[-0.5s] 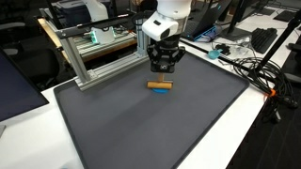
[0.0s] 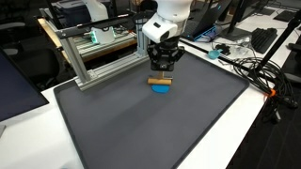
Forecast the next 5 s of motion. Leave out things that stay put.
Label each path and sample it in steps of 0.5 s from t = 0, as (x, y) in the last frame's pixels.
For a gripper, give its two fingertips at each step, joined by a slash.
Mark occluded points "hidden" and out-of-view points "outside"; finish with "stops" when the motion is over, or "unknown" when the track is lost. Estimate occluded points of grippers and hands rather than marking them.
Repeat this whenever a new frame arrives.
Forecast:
wooden roller with handle: (161, 74) (157, 68) (152, 62) (145, 50) (138, 37) (131, 25) (129, 27) stops
gripper: (157, 66)/(167, 67) (157, 63)/(166, 64) (152, 55)/(161, 56) (147, 26)/(157, 26) (135, 11)/(144, 11) (125, 13)/(134, 11) (124, 16)/(131, 15) (124, 16)/(131, 15) (122, 14)/(137, 11) (125, 10)/(142, 9) (136, 10)/(152, 9)

